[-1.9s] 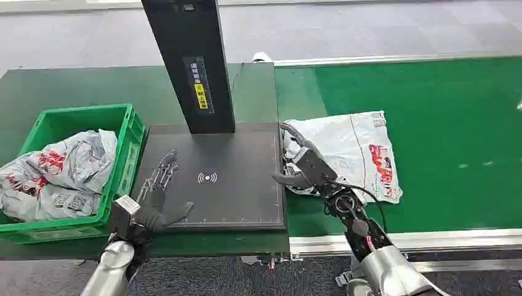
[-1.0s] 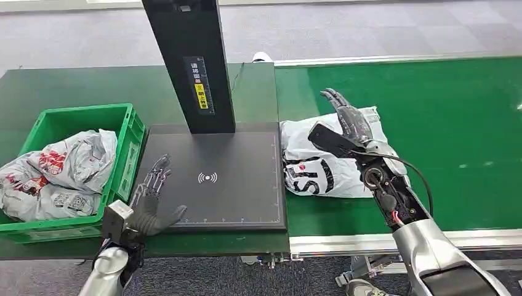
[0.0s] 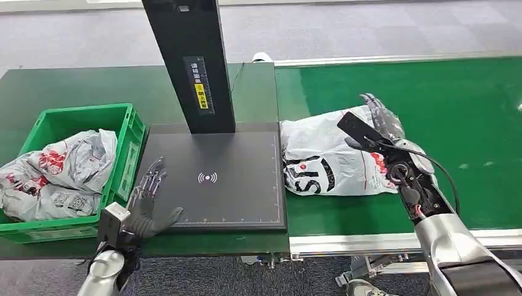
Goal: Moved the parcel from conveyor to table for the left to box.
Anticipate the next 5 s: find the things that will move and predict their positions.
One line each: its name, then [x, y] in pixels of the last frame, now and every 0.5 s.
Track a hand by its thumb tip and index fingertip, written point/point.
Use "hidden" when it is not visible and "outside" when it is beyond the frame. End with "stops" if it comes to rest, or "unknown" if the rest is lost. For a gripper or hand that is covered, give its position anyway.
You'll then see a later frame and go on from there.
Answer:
white plastic mailer parcel: [338, 153] [338, 153] [338, 153] [341, 164] [342, 168] [341, 166] [340, 164] [339, 162] [339, 161] stops
left robot hand: [181, 209]/[162, 158] [181, 206]/[163, 155] [182, 203]/[164, 152] [183, 205]/[163, 155] [179, 213]/[157, 162] [173, 219]/[150, 167] [168, 219]/[143, 167] [166, 218]/[141, 166] [166, 217]/[141, 164] stops
right robot hand: [346, 140]/[360, 95] [354, 166]/[360, 125] [361, 191]/[359, 155] [360, 188]/[360, 162] [357, 176]/[354, 152] [353, 150]/[346, 128] [345, 112]/[341, 100] [334, 99]/[330, 93] [319, 104]/[313, 100] [297, 116]/[290, 111] [263, 138]/[258, 128]

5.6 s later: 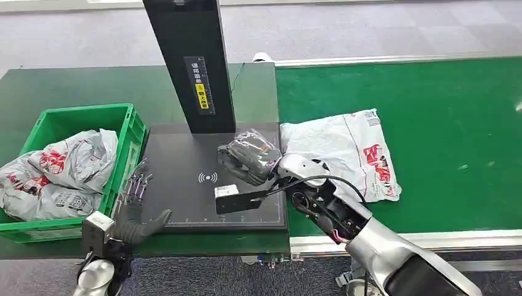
white plastic mailer parcel: [339, 157] [339, 157] [339, 157] [339, 158] [339, 160] [340, 163] [342, 166] [338, 151] [336, 128] [314, 110] [277, 116]
left robot hand: [170, 212]/[146, 159] [169, 212]/[145, 161] [168, 210]/[144, 162] [174, 207]/[152, 158] [177, 205]/[155, 157] [176, 207]/[153, 159] [175, 210]/[151, 161] [166, 218]/[141, 168] [156, 223]/[130, 174] [138, 217]/[100, 172] [139, 213]/[102, 168]
right robot hand: [223, 164]/[219, 150] [268, 136]/[263, 91] [329, 151]/[341, 111] [350, 191]/[348, 153] [356, 201]/[351, 162] [352, 198]/[349, 165] [345, 194]/[346, 169] [338, 170]/[338, 147] [334, 143]/[332, 121] [328, 117]/[333, 95] [283, 124]/[282, 101]

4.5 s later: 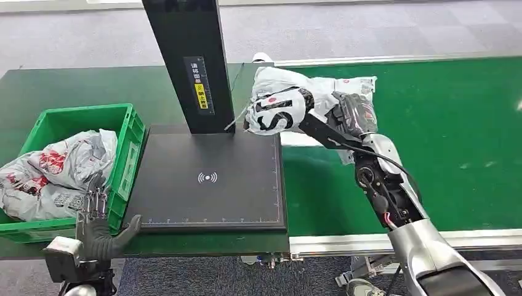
white plastic mailer parcel: [314, 110] [277, 116] [241, 142] [239, 153] [237, 163] [234, 170] [225, 163] [224, 158] [228, 190] stops
left robot hand: [138, 217]/[100, 172] [139, 213]/[102, 168] [131, 196]/[86, 155] [130, 193]/[82, 154] [128, 190]/[79, 153] [127, 188]/[78, 153] [131, 189]/[84, 153] [143, 189]/[99, 150] [153, 190]/[112, 147] [180, 199]/[145, 147] [234, 235]/[243, 187]
right robot hand: [328, 117]/[333, 95] [283, 124]/[282, 101] [238, 164]/[231, 141] [232, 177]/[225, 152] [227, 190]/[220, 163] [223, 197]/[217, 164] [232, 174]/[228, 123] [250, 160]/[254, 94] [260, 151]/[278, 89] [279, 133]/[312, 71] [282, 128]/[317, 65]

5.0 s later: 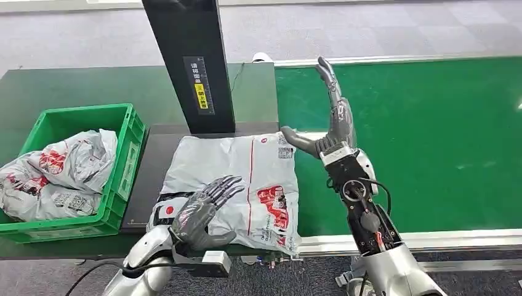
white plastic mailer parcel: [229, 191] [229, 189] [229, 187] [213, 166] [186, 132] [156, 104] [114, 98] [72, 92] [34, 127] [32, 132] [32, 132]
left robot hand: [234, 235]/[243, 187] [240, 227]/[245, 193] [246, 219]/[246, 199] [233, 202]/[234, 188] [208, 178]/[213, 167] [181, 154]/[189, 145] [147, 132]/[151, 120] [113, 110]/[112, 96] [72, 131]/[64, 118] [72, 145]/[65, 130] [61, 150]/[43, 110]
right robot hand: [282, 128]/[317, 65] [285, 128]/[320, 65] [288, 127]/[323, 65] [292, 129]/[327, 68] [297, 133]/[332, 74] [301, 137]/[337, 78] [304, 140]/[340, 83] [307, 144]/[342, 87] [308, 147]/[341, 89] [304, 143]/[338, 84] [302, 141]/[335, 83]

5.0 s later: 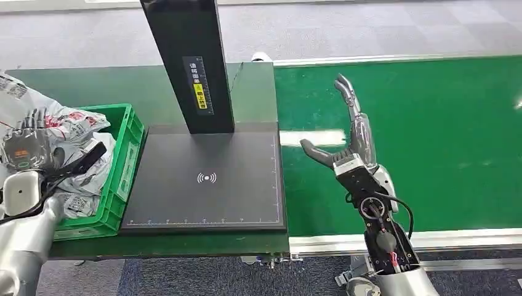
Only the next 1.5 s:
left robot hand: [61, 150]/[43, 110] [34, 137]/[18, 108] [25, 128]/[0, 125] [74, 134]/[0, 140]
right robot hand: [302, 141]/[335, 83] [302, 141]/[337, 83] [299, 143]/[332, 87] [292, 150]/[316, 98]

